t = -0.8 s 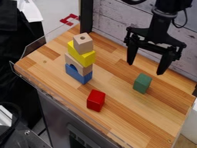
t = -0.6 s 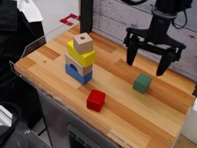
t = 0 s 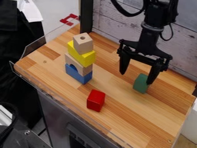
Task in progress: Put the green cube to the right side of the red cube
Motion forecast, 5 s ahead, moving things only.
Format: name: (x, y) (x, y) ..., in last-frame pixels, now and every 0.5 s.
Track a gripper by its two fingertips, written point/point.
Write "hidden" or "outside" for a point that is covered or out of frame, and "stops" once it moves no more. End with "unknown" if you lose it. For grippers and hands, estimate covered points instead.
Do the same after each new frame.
green cube: (143, 83) (143, 83) (143, 83) (142, 83) (139, 81) (133, 83) (119, 104) (120, 109) (121, 112) stops
black robot gripper: (122, 74)/(149, 84) (124, 81)/(150, 90) (127, 85)/(150, 94) (130, 89)/(150, 96) (127, 88)/(145, 95) (121, 91)/(138, 98) (106, 110)/(124, 118) (107, 117)/(125, 124) (106, 120)/(126, 129) (110, 87)/(137, 97) (112, 67)/(143, 78)

